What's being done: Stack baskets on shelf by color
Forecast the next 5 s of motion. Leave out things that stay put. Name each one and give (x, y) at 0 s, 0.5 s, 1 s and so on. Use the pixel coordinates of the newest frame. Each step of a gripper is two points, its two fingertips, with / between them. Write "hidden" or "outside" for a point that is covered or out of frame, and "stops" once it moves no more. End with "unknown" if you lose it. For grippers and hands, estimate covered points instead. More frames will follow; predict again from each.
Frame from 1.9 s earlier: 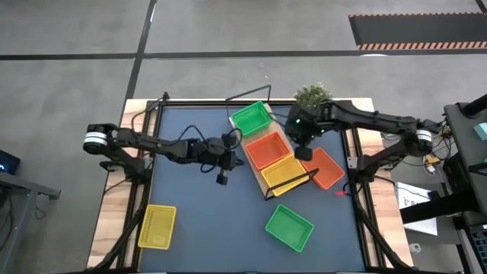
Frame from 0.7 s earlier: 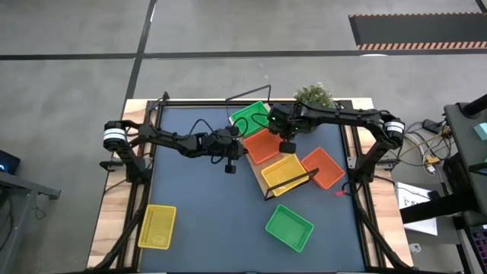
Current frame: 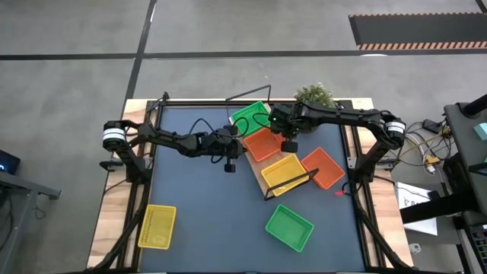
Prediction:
robot's left gripper: (247, 149)/(247, 149) (247, 168)/(247, 168) (256, 178)/(256, 178) (262, 182)/(262, 182) (263, 179)/(263, 179) (262, 175)/(262, 175) (261, 173)/(261, 173) (257, 172)/(257, 172) (248, 164)/(248, 164) (231, 176)/(231, 176) (196, 218)/(196, 218)
robot's right gripper: (284, 132)/(284, 132) (297, 143)/(297, 143) (306, 160)/(306, 160) (303, 160)/(303, 160) (297, 161)/(297, 161) (295, 158)/(295, 158) (296, 157)/(296, 157) (298, 155)/(298, 155) (295, 137)/(295, 136) (293, 131)/(293, 131) (288, 136)/(288, 136)

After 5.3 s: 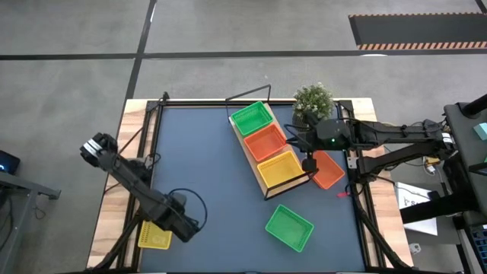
perforated yellow basket: (157, 227) (157, 227) (160, 222) (188, 200) (235, 157) (266, 151) (274, 161) (278, 167) stops
robot's left gripper: (174, 226)/(174, 226) (169, 222)/(176, 226) (172, 223)/(173, 223) (192, 206)/(192, 206) (240, 160)/(240, 160) (265, 160)/(265, 160) (270, 166)/(270, 167) (270, 163)/(271, 168) (262, 179)/(261, 184) (249, 172)/(248, 177) (235, 166)/(234, 171)
robot's right gripper: (286, 141)/(286, 141) (286, 142)/(286, 142) (289, 145)/(289, 145) (295, 146)/(295, 146) (297, 151)/(297, 151) (302, 151)/(302, 151) (304, 150)/(304, 150) (304, 150)/(304, 150) (297, 157)/(297, 157) (289, 171)/(287, 165) (282, 179)/(280, 171)

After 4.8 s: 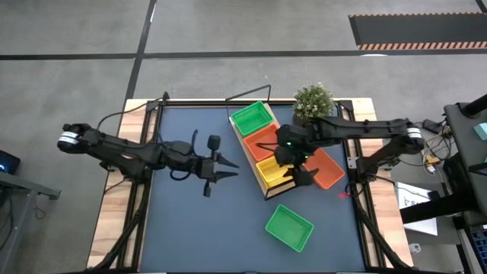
robot's right gripper: (284, 176)/(280, 167) (283, 181)/(281, 175) (282, 180)/(281, 178) (282, 178)/(282, 178) (283, 173)/(283, 172) (282, 175)/(282, 175) (282, 177)/(281, 175) (280, 176)/(279, 171) (280, 179)/(280, 179) (268, 165)/(268, 165) (288, 155)/(288, 155)

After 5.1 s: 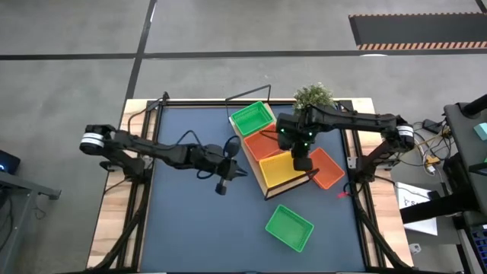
robot's left gripper: (247, 172)/(247, 172) (248, 173)/(248, 173) (248, 173)/(248, 173) (248, 173)/(248, 173) (247, 173)/(247, 173) (248, 173)/(248, 173) (248, 171)/(248, 171) (262, 164)/(262, 164) (272, 169)/(272, 169) (270, 163)/(270, 163) (256, 192)/(256, 192)
robot's right gripper: (291, 157)/(291, 157) (295, 158)/(295, 158) (290, 152)/(290, 152) (287, 154)/(287, 153) (287, 152)/(287, 151) (281, 163)/(281, 163) (282, 173)/(282, 173) (282, 159)/(282, 159) (292, 162)/(292, 162) (295, 193)/(295, 193) (293, 238)/(293, 238)

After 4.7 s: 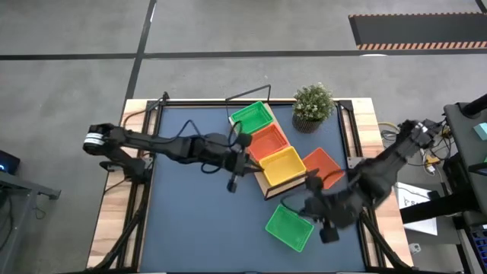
solid green basket: (289, 228) (289, 228) (289, 228) (288, 232) (283, 236) (271, 185) (259, 134) (254, 115) stops
robot's left gripper: (265, 168)/(265, 168) (251, 205)/(251, 205) (246, 216)/(246, 216) (247, 214)/(247, 214) (237, 201)/(237, 201) (216, 184)/(216, 184) (210, 180)/(210, 180) stops
robot's right gripper: (298, 212)/(298, 212) (293, 250)/(293, 248) (289, 254)/(290, 244) (287, 247)/(287, 244) (294, 263)/(294, 263) (277, 218)/(277, 218) (265, 136)/(265, 136) (265, 119)/(265, 118) stops

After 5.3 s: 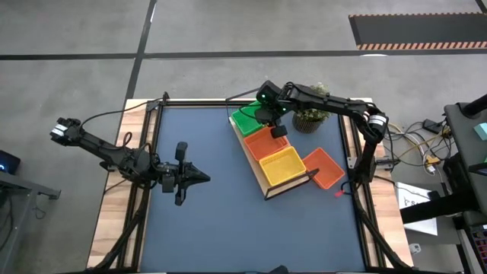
robot's right gripper: (263, 122)/(262, 118) (261, 121)/(261, 118) (285, 145)/(285, 145) (313, 166)/(313, 166) (319, 183)/(323, 179) (319, 192)/(324, 187) (319, 191)/(323, 186) (321, 188)/(325, 184) (318, 188)/(322, 184) (320, 186)/(321, 185) (326, 180)/(326, 180)

